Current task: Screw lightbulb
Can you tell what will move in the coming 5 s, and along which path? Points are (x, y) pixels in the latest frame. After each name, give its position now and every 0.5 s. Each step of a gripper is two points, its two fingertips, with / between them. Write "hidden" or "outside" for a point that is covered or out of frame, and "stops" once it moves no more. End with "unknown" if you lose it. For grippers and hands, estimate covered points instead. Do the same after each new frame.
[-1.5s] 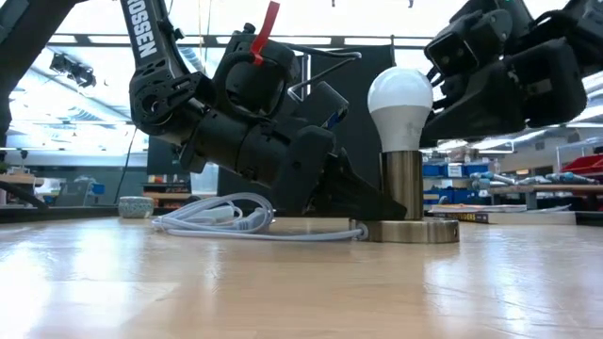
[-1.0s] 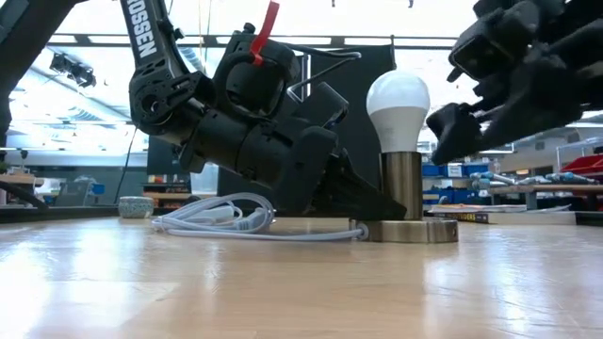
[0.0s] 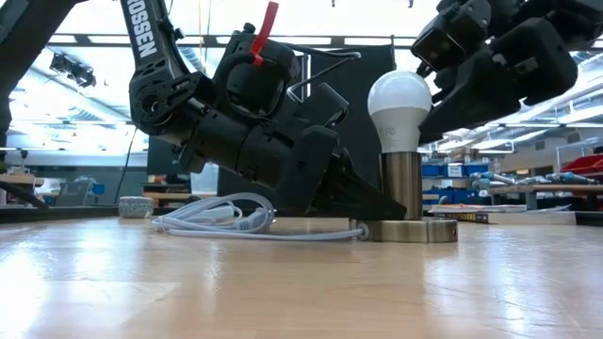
robot's right gripper: (420, 130)/(387, 145) (485, 104)/(435, 135) (427, 120)/(397, 138) (501, 95)/(447, 133) (423, 131)/(398, 147) (467, 129)/(430, 149) (421, 112)/(395, 131) (472, 111)/(432, 140) (427, 125)/(401, 143) (470, 108)/(431, 137) (466, 132)/(425, 133)

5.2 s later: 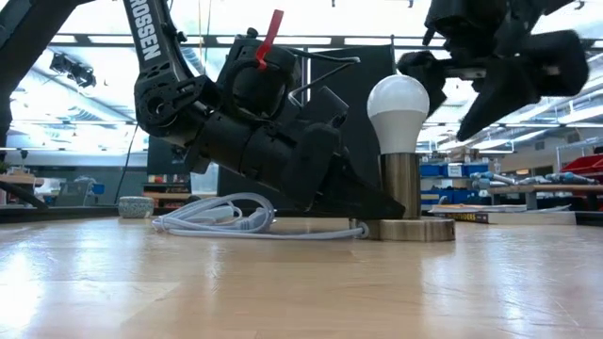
white light bulb: (398, 113) (399, 107) (401, 102) (402, 102) (403, 102) (404, 106) (403, 107) (402, 110) (398, 118) (389, 123) (379, 126)
brushed metal lamp base: (401, 202) (403, 202) (405, 202) (406, 202) (407, 202) (408, 202) (407, 202) (406, 202) (400, 202) (391, 202) (381, 202)
robot's left gripper: (389, 230)/(396, 232) (394, 232)/(396, 234) (395, 232)/(395, 233) (395, 233)/(395, 234) (396, 230)/(397, 230) (397, 225)/(401, 226) (397, 226)/(401, 226) (396, 226)/(401, 226) (386, 224)/(397, 224) (375, 220)/(391, 221) (366, 215)/(385, 214)
robot's right gripper: (457, 138)/(409, 131) (448, 144)/(388, 137) (441, 141)/(371, 134) (443, 120)/(368, 118) (430, 125)/(355, 124) (433, 134)/(359, 133) (425, 147)/(367, 147) (423, 146)/(371, 149) (405, 155)/(376, 157) (388, 156)/(378, 162) (369, 156)/(373, 162)

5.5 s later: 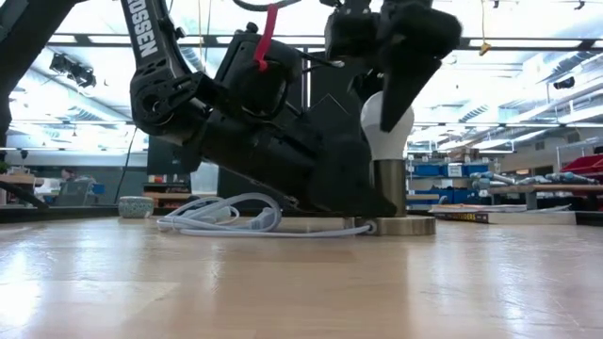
white light bulb: (387, 123) (404, 109) (406, 101) (405, 101) (403, 104) (403, 108) (401, 113) (393, 116) (386, 119) (387, 119) (394, 118)
brushed metal lamp base: (390, 202) (408, 202) (410, 202) (410, 202) (409, 202) (409, 202) (407, 201) (402, 200) (397, 199) (398, 199) (402, 200)
robot's left gripper: (376, 219)/(391, 221) (395, 229)/(401, 231) (397, 230)/(395, 227) (396, 230)/(396, 229) (396, 229)/(396, 228) (394, 228)/(398, 228) (390, 228)/(399, 227) (375, 219)/(391, 221) (370, 215)/(387, 217) (374, 215)/(391, 217) (385, 216)/(399, 219)
robot's right gripper: (385, 129)/(365, 144) (442, 123)/(371, 136) (440, 132)/(356, 127) (439, 136)/(351, 127) (422, 131)/(356, 126) (423, 138)/(365, 136) (408, 142)/(367, 144) (377, 148)/(367, 151) (363, 148)/(371, 153) (360, 145)/(362, 151) (411, 133)/(359, 133)

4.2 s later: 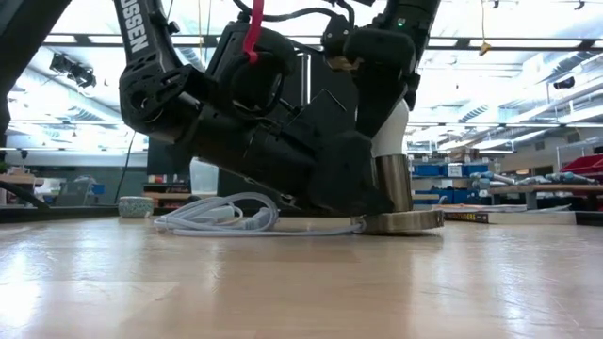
white light bulb: (383, 121) (390, 119) (397, 117) (404, 115) (404, 115) (406, 114) (412, 109) (412, 110) (407, 115) stops
brushed metal lamp base: (395, 199) (399, 200) (404, 201) (409, 202) (409, 202) (411, 202) (417, 202) (416, 202) (410, 202) stops
robot's left gripper: (372, 214)/(389, 216) (376, 215)/(392, 217) (386, 218)/(399, 222) (387, 219)/(399, 223) (386, 221)/(399, 223) (390, 222)/(402, 224) (396, 221)/(405, 224) (390, 224)/(400, 226) stops
robot's right gripper: (358, 147)/(367, 152) (364, 136)/(362, 144) (433, 138)/(363, 132) (428, 147)/(371, 145) (478, 144)/(424, 156) (445, 128)/(408, 143) (437, 118)/(404, 138) (452, 112)/(415, 132) (478, 143)/(438, 158) (464, 127)/(429, 146) (461, 131)/(434, 149)

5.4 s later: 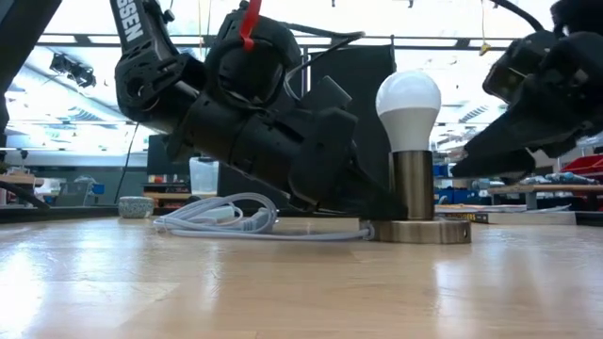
white light bulb: (408, 109) (390, 111) (375, 117) (376, 117) (376, 118) (374, 117) (374, 117) (373, 117) (377, 119) (375, 116) (382, 111)
brushed metal lamp base: (414, 202) (395, 202) (379, 202) (379, 202) (379, 202) (381, 201) (382, 201) (381, 200) (381, 202) (381, 200) (388, 200)
robot's left gripper: (385, 235)/(396, 237) (371, 223)/(382, 227) (355, 216)/(366, 220) (358, 207)/(376, 210) (369, 196)/(386, 199) (371, 193)/(386, 195) (370, 194)/(386, 195) (370, 194)/(386, 195) (370, 196)/(386, 197) (370, 197)/(385, 197) (374, 199)/(389, 199)
robot's right gripper: (464, 151)/(451, 172) (475, 130)/(460, 148) (428, 170)/(424, 178) (402, 154)/(407, 164) (399, 141)/(403, 153) (377, 130)/(388, 139) (367, 138)/(376, 149) (352, 135)/(359, 143) (351, 149)/(349, 157) (348, 128)/(349, 135) (350, 134)/(347, 139)

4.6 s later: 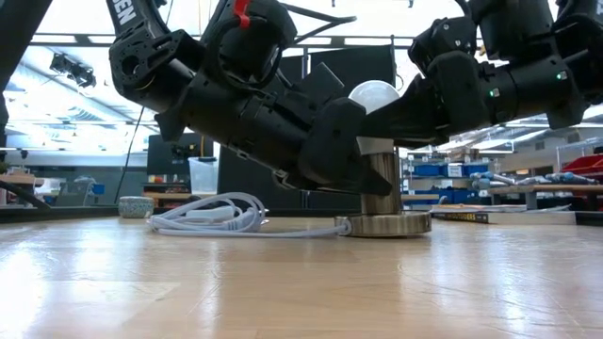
white light bulb: (375, 116) (385, 109) (394, 103) (396, 103) (394, 106) (388, 110) (383, 113) (386, 113) stops
brushed metal lamp base: (382, 200) (390, 200) (399, 200) (400, 201) (397, 202) (392, 202) stops
robot's left gripper: (370, 197)/(386, 197) (376, 199)/(390, 200) (390, 202)/(397, 205) (391, 201)/(399, 203) (387, 201)/(397, 203) (379, 201)/(392, 203) (375, 201)/(389, 201) stops
robot's right gripper: (347, 129)/(348, 135) (351, 133)/(347, 139) (379, 125)/(353, 137) (384, 132)/(355, 145) (407, 156)/(384, 168) (394, 97)/(390, 126) (383, 135)/(387, 149) (388, 125)/(390, 141) (374, 75)/(374, 98) (387, 97)/(374, 110) (379, 126)/(370, 133)

